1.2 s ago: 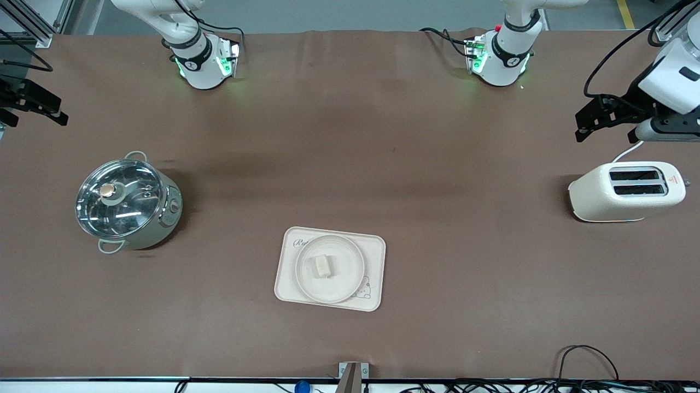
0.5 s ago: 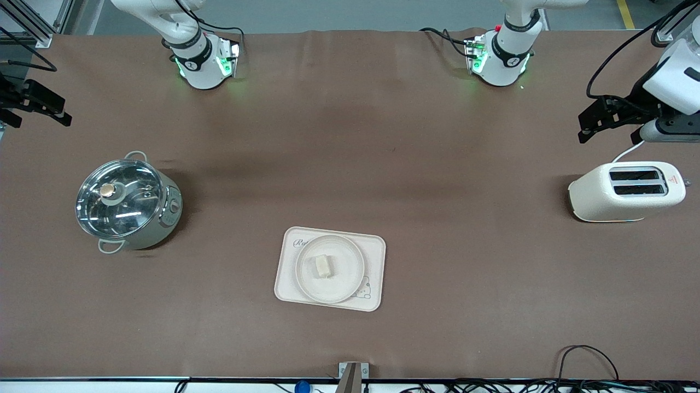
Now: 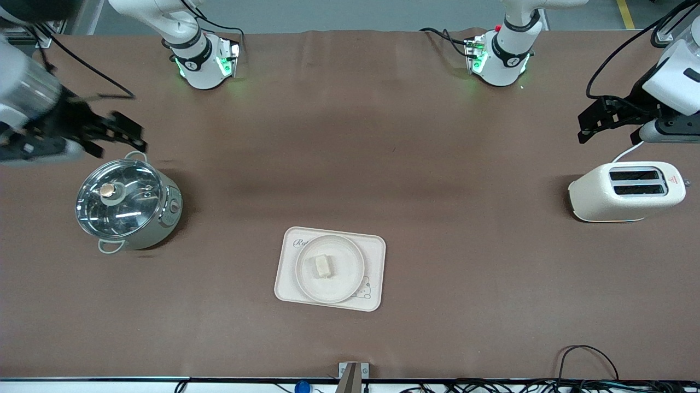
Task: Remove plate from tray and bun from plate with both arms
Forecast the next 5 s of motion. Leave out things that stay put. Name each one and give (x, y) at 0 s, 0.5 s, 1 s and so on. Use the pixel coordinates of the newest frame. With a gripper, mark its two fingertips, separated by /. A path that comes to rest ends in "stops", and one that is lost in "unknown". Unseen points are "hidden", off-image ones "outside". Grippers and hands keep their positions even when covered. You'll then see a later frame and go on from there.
round white plate: (330, 269) (330, 269) (330, 269) (330, 269) (330, 269) (330, 269) (332, 271) (339, 246) (344, 201) (343, 185) (343, 186)
small pale bun: (322, 266) (322, 266) (322, 266) (322, 266) (322, 266) (322, 266) (324, 269) (332, 246) (339, 201) (338, 182) (339, 182)
robot's left gripper: (583, 139)/(631, 140) (583, 140)/(631, 141) (583, 140)/(632, 141) (583, 140)/(632, 141) (583, 140)/(632, 141) (583, 140)/(632, 141) (583, 140)/(632, 141) (583, 140)/(632, 141) (583, 140)/(631, 140) (575, 131)/(621, 134) (468, 146)/(507, 144)
robot's right gripper: (107, 156)/(148, 151) (213, 197)/(247, 196) (276, 228)/(305, 230) (285, 262)/(312, 264) (288, 268)/(307, 268) (290, 271)/(303, 271) (298, 275)/(299, 275) (309, 250)/(310, 250) (310, 198)/(311, 198) (309, 185)/(315, 185) (272, 186)/(295, 187)

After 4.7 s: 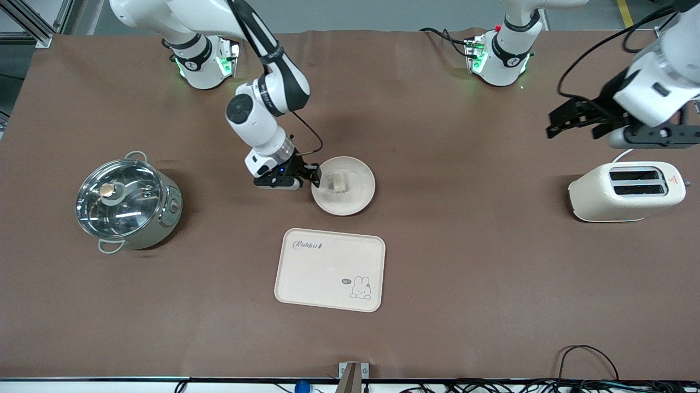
small pale bun: (339, 182) (339, 182) hidden hidden hidden hidden hidden hidden (479, 243) (485, 246) (491, 249)
robot's left gripper: (547, 134)/(589, 135) (403, 163)/(439, 161) (341, 176)/(371, 171) (322, 180)/(349, 175) (332, 183)/(340, 181) (369, 196)/(372, 195) (473, 231)/(476, 231) (466, 233)/(478, 233) (473, 240)/(505, 239) (476, 242)/(508, 240) (507, 220)/(546, 219)
robot's right gripper: (302, 185)/(317, 185) (219, 180)/(247, 179) (93, 163)/(131, 160) (22, 133)/(68, 132) (16, 115)/(66, 113) stops

